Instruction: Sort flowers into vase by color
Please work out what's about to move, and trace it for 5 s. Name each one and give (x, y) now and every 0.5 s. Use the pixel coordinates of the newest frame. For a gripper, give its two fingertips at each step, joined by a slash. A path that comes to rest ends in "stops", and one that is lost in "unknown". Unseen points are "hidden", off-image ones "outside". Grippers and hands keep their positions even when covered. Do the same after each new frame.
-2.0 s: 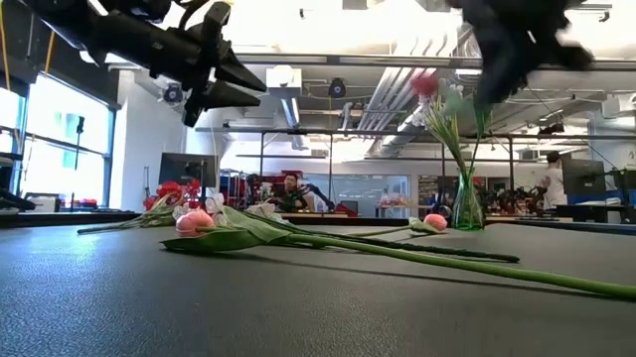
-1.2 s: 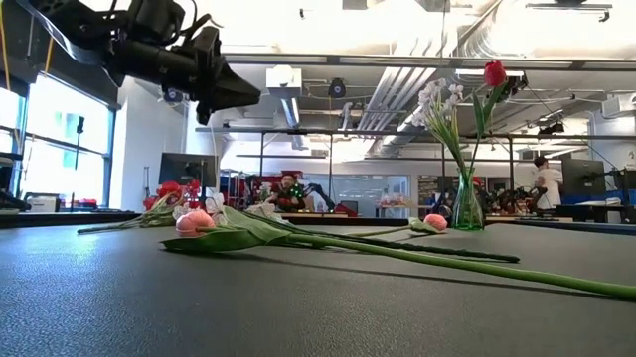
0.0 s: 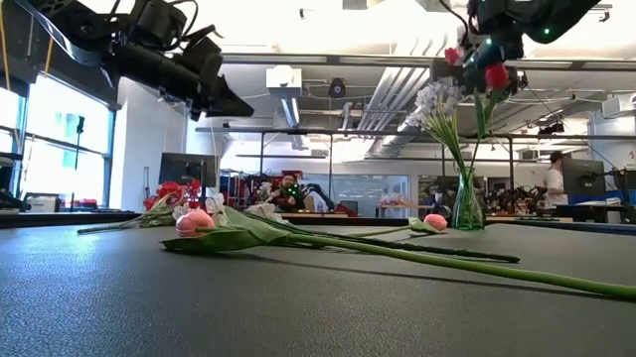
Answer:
deep pink tulip: (464, 111) (463, 100) (461, 107) (460, 112) (460, 117) (458, 121) (456, 123) (456, 124) (455, 125) (452, 129) (451, 130)
left gripper: (252, 114)/(253, 110) (250, 117)/(252, 113) (249, 117)/(251, 113) (249, 117)/(251, 113) (249, 117)/(251, 113) (249, 116)/(251, 112) (248, 118)/(250, 114) (247, 134)/(249, 130) (250, 143)/(252, 139) (250, 141)/(252, 138) (247, 138)/(249, 134)
right gripper: (465, 93)/(470, 94) (457, 83)/(462, 84) (453, 91)/(459, 93) (443, 98)/(459, 103) (452, 67)/(476, 74) (458, 45)/(473, 45) (442, 43)/(456, 45) (433, 59)/(451, 63) (431, 66)/(445, 70) (441, 75)/(448, 78) (439, 61)/(448, 64)

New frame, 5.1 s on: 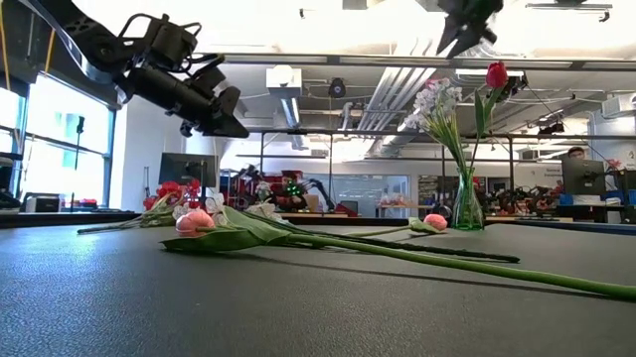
deep pink tulip: (451, 130) (453, 132) (454, 133) (455, 133) (457, 134) (458, 134) (462, 137) (467, 139) (463, 140) stops
left gripper: (246, 137)/(248, 133) (246, 140)/(248, 136) (247, 140)/(249, 136) (246, 140)/(248, 136) (246, 140)/(248, 136) (248, 140)/(250, 136) (252, 137)/(254, 133) (256, 133)/(259, 129) (256, 125)/(260, 120) (270, 95)/(274, 88) outside
right gripper: (436, 55)/(447, 59) (423, 83)/(440, 85) (432, 84)/(447, 87) (440, 87)/(451, 90) (454, 95)/(461, 97) (459, 97)/(464, 98) (457, 89)/(466, 91) (454, 77)/(468, 82) (424, 19)/(438, 29) (396, 0)/(406, 2) (350, 25)/(364, 36)

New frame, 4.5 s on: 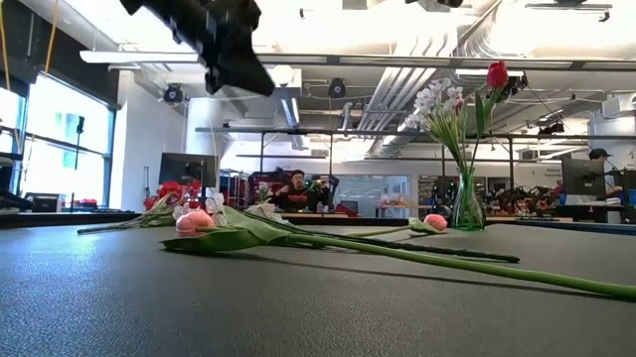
white flower bunch with dark stem: (303, 230) (303, 230) (303, 230) (303, 230) (304, 230) (306, 230) (305, 188) (311, 86) hidden hidden (449, 20)
light pink tulip: (409, 228) (409, 228) (409, 228) (409, 228) (409, 228) (409, 228) (421, 227) stops
left gripper: (270, 95)/(274, 88) outside outside outside outside outside outside outside outside outside (296, 51)/(302, 39)
right gripper: (396, 0)/(406, 2) (350, 25)/(364, 36) (305, 51)/(321, 69) (250, 171)/(271, 178) (255, 198)/(270, 203) (259, 226)/(269, 227) (266, 182)/(274, 182) (283, 73)/(290, 76) outside outside outside

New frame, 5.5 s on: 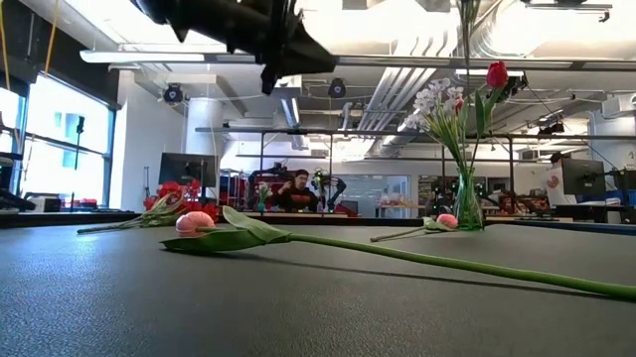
deep pink tulip: (462, 142) (462, 142) (462, 142) (450, 142) (453, 141) (454, 142) (448, 145) stops
white flower bunch with dark stem: (467, 45) (466, 79) (468, 113) (467, 127) (468, 127) (466, 129) (461, 132) stops
green glass vase: (467, 201) (467, 201) (467, 201) (462, 201) (457, 201) stops
left gripper: (333, 70)/(337, 60) (315, 90)/(318, 84) (300, 100)/(303, 94) (296, 102)/(299, 97) (297, 102)/(300, 97) (298, 102)/(301, 96) (299, 101)/(302, 96) (303, 96)/(306, 89) (309, 82)/(315, 73) (309, 79)/(318, 69) (274, 117)/(285, 109)
right gripper: outside (460, 46)/(465, 48) (461, 76)/(466, 78) (456, 101)/(461, 104) (460, 95)/(467, 100) (465, 76)/(475, 81) (463, 42)/(473, 49) (455, 14)/(463, 26) (440, 9)/(447, 27) (433, 26)/(442, 48) (447, 69)/(462, 85)

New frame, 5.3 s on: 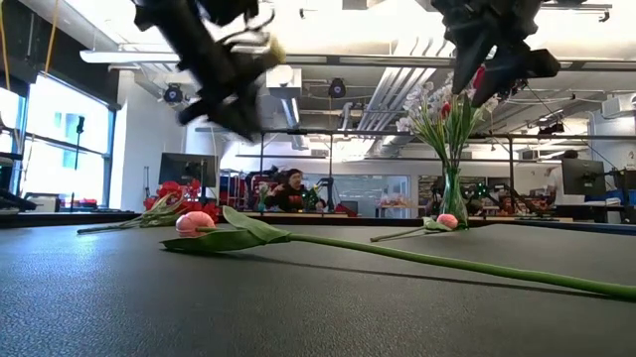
red flower bunch: (161, 209) (161, 209) (160, 210) (183, 179) (244, 96) (292, 30) (284, 30) hidden hidden hidden hidden
left gripper: (252, 140)/(264, 133) (190, 180)/(209, 178) (158, 203)/(185, 203) (175, 183)/(195, 182) (250, 87)/(261, 82) (310, 10)/(314, 2) outside outside outside (327, 24)/(328, 0) (324, 24)/(327, 0)
right gripper: (455, 94)/(474, 107) (431, 97)/(450, 111) (434, 106)/(452, 118) (426, 92)/(444, 102) (380, 41)/(391, 52) (343, 0)/(349, 12) outside outside outside outside outside

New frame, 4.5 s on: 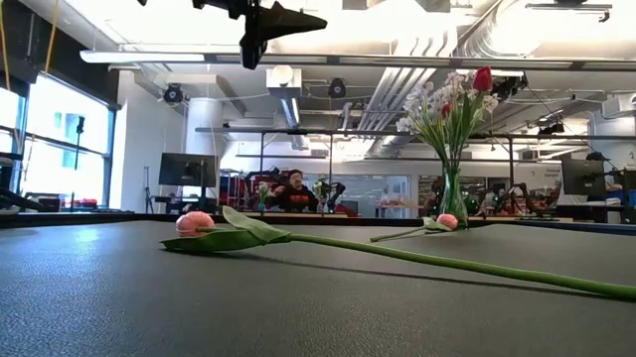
left gripper: (327, 24)/(328, 0) (324, 24)/(327, 0) (323, 24)/(327, 0) (323, 26)/(328, 0) (323, 28)/(329, 1) (310, 28)/(314, 0) (291, 31)/(294, 0) outside outside outside outside

